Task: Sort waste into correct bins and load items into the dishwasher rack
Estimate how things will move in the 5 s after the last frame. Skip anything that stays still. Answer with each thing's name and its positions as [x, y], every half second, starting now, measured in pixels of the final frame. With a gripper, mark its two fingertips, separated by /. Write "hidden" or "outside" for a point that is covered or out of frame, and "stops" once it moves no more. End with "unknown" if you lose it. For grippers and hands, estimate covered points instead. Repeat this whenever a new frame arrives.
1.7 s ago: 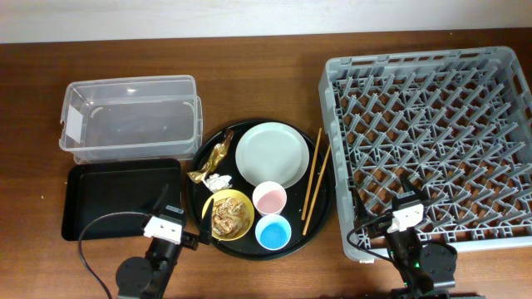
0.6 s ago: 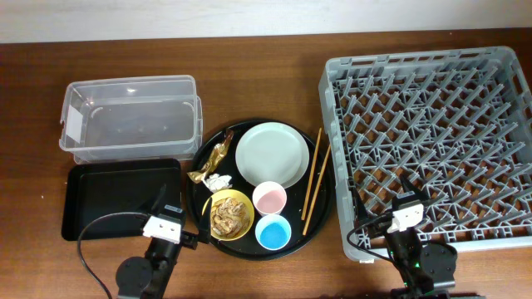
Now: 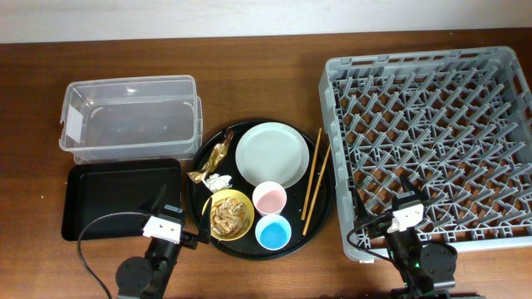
pink cup: [269, 199] [269, 199] [269, 200] [270, 200] [283, 189] [305, 177] [354, 179] [407, 207] [395, 202] hidden hidden
blue cup: [273, 233] [273, 233] [273, 233] [273, 233] [273, 233] [273, 233] [273, 233] [273, 233] [273, 233] [296, 190] [326, 170]
left gripper: [165, 185]/[210, 199] [162, 177]/[209, 196] [159, 168]/[208, 193] [228, 205]/[250, 200] [263, 188]/[268, 187] [279, 159]/[279, 172] [278, 150]/[292, 171] [271, 147]/[292, 167] [259, 208]/[276, 210] [276, 183]/[280, 188] [297, 141]/[303, 156]
right gripper: [355, 191]/[403, 176] [354, 196]/[402, 176] [353, 200]/[401, 175] [351, 180]/[366, 191] [337, 183]/[347, 176] [327, 191]/[342, 159] [349, 196]/[377, 173] [400, 205]/[415, 186] [388, 209]/[391, 186] [358, 202]/[365, 177] [336, 194]/[360, 172]

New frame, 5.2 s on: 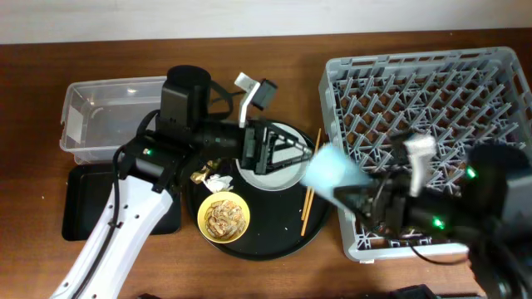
blue cup: [335, 175] [433, 205] hidden [446, 208] stops
pale grey plate: [272, 156] [272, 156] [272, 156] [272, 156] [301, 138] [340, 113] [415, 116] [420, 109] stops
wooden chopstick: [312, 174] [312, 174] [312, 174] [312, 174] [312, 174] [312, 174] [312, 174] [312, 174] [312, 174] [312, 174] [301, 173]
left gripper: [299, 140]/[312, 155] [304, 148]/[310, 158] [231, 135]/[251, 153] [183, 155]/[195, 186] [170, 160]/[180, 195] stops
right gripper: [334, 193]/[364, 174] [441, 190]/[430, 174] [349, 204]/[366, 188] [293, 181]/[304, 183] [316, 162]/[323, 161] [367, 145]/[372, 133] [423, 143]/[430, 135] [411, 130]/[420, 128] [313, 166]/[336, 167] [296, 176]/[315, 178] [295, 177]/[305, 178]

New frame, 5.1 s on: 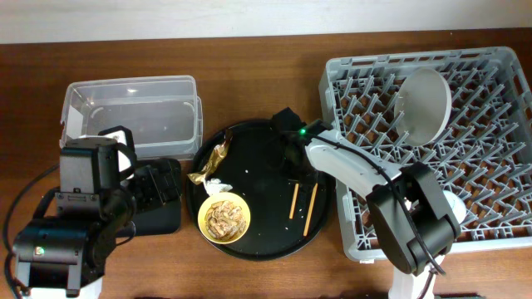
wooden chopstick: [298, 173] hidden hidden hidden hidden [349, 151] stops
wooden chopstick: [314, 189] [314, 189] [314, 189] [308, 189] [349, 142] [354, 151] [352, 159] stops
left gripper: [170, 160]/[180, 195] [170, 160]/[180, 195] [170, 160]/[180, 195] [170, 160]/[180, 195] [170, 160]/[180, 195] [170, 160]/[180, 195] [170, 160]/[180, 195] [170, 160]/[180, 195] [170, 160]/[180, 195] [186, 166]/[198, 187] [202, 172]/[217, 179]
right gripper: [294, 178]/[302, 179] [326, 159]/[334, 159] [313, 167]/[331, 169] [301, 195]/[312, 197] [345, 160]/[355, 160] [363, 189]/[366, 176] [394, 209]/[395, 173] [379, 198]/[403, 175] [365, 186]/[411, 178] stops

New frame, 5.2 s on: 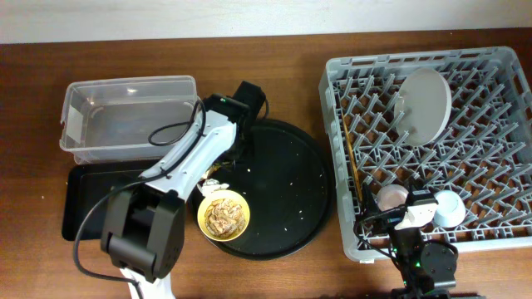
crumpled white napkin: [213, 187] [191, 168] [169, 150] [147, 131] hidden hidden hidden [143, 131] stops
gold wrapper: [217, 156] [217, 156] [217, 156] [217, 156] [185, 127] hidden hidden [175, 123] stops
yellow bowl: [223, 215] [223, 216] [224, 216] [224, 217] [224, 217] [224, 217] [224, 216] [195, 203] [163, 179] [158, 173] [157, 176]
food scraps: [224, 217] [224, 217] [225, 218] [225, 218] [225, 218] [225, 218] [225, 218] [195, 205] [158, 198] [153, 200] [154, 199]
left gripper: [208, 174]/[224, 175] [209, 166]/[227, 169] [211, 158]/[230, 163] [212, 149]/[233, 156] [197, 140]/[211, 144] [185, 136]/[201, 138] [215, 180]/[230, 184] [210, 199]/[221, 203] [170, 171]/[172, 177] [161, 166]/[157, 173] [160, 169]/[156, 176]

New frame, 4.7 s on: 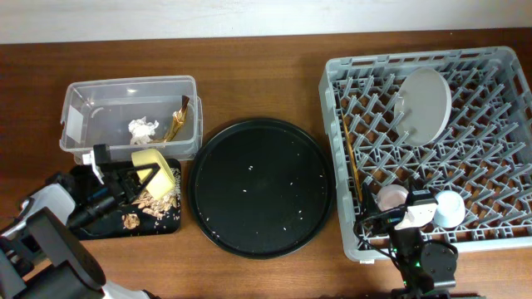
yellow bowl: [155, 173] [165, 177] [211, 158] [305, 93] [378, 88] [368, 105] [358, 101] [359, 106] stops
left gripper: [158, 166]/[155, 174] [168, 170]/[164, 177] [217, 157]/[213, 164] [317, 98]/[313, 105] [390, 81]/[388, 88] [380, 92]/[377, 98] [366, 70]/[357, 81] [307, 70]/[317, 89] [148, 179]/[175, 179] [108, 166]/[172, 166] [141, 183]/[191, 190]

